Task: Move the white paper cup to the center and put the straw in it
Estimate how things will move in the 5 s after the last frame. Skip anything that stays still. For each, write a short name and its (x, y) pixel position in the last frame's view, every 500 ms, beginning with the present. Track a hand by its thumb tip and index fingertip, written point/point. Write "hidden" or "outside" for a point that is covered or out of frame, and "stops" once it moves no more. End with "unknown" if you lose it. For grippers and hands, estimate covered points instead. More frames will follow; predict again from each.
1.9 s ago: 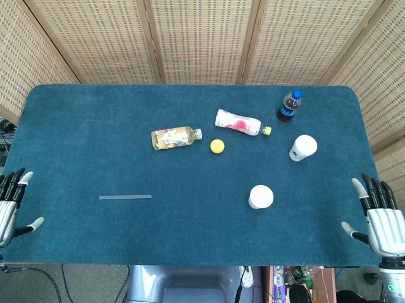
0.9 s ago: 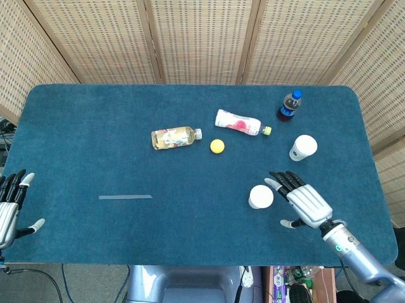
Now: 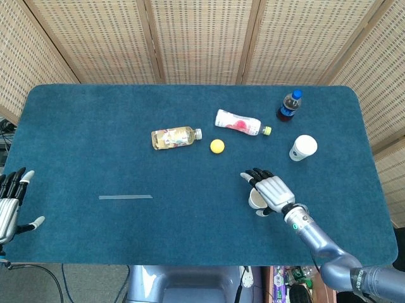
white paper cup: (261, 197) (250, 198) (227, 197) (191, 201) (181, 201) (183, 202) (180, 203) stops
left robot hand: (44, 218)/(33, 172) (43, 217)/(32, 171) (41, 215)/(29, 169) (39, 214)/(25, 168) (39, 214)/(25, 167) (39, 214)/(26, 167) (39, 214)/(26, 167) (39, 214)/(26, 168) (46, 213)/(36, 168) (70, 207)/(69, 163) (91, 204)/(93, 180)
right robot hand: (257, 213)/(241, 174) (251, 210)/(237, 180) (230, 208)/(215, 183) (193, 214)/(176, 190) (184, 216)/(166, 191) (185, 217)/(168, 191) (186, 220)/(165, 190) (194, 217)/(167, 183) (232, 205)/(207, 168) (301, 211)/(297, 170) (317, 219)/(322, 178)

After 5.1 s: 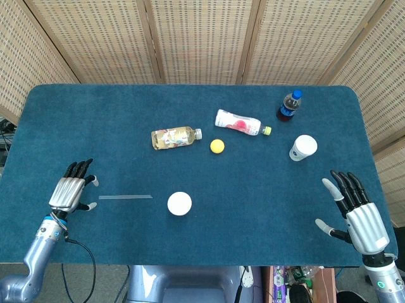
translucent straw: (125, 197) (125, 197) (125, 197) (126, 197) (123, 193) (115, 184) (121, 173) (140, 171) (166, 183) (171, 186) (173, 191)
left robot hand: (96, 204)/(97, 184) (104, 203)/(104, 189) (106, 200)/(106, 190) (107, 199)/(108, 192) (104, 194)/(105, 188) (96, 182)/(97, 177) (101, 165)/(104, 160) (130, 165)/(133, 161) (160, 178)/(164, 176) (166, 182)/(170, 180) (168, 187)/(172, 185)

